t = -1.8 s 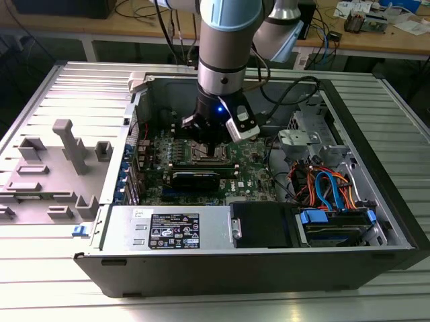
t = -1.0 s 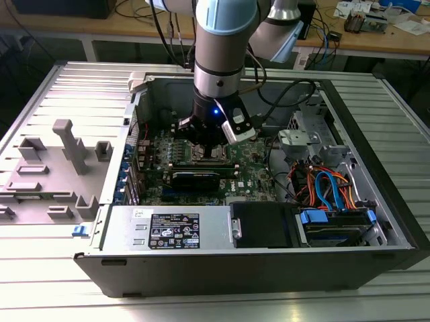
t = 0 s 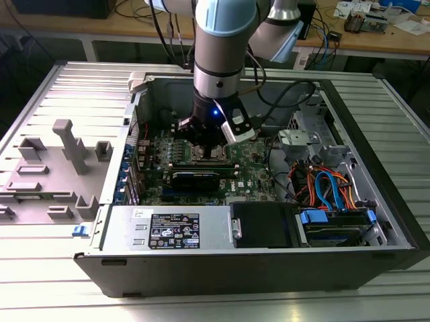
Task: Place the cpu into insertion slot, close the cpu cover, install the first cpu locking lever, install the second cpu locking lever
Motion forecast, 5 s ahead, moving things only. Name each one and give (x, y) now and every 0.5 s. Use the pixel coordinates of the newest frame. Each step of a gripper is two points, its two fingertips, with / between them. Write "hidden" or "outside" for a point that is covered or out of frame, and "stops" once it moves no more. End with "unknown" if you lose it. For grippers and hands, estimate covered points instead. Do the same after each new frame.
gripper: (208, 155)/(207, 155) (206, 156)/(206, 156) (203, 156)/(203, 156) (200, 156)/(200, 156) (199, 158)/(199, 158) (197, 158)/(197, 158) stops

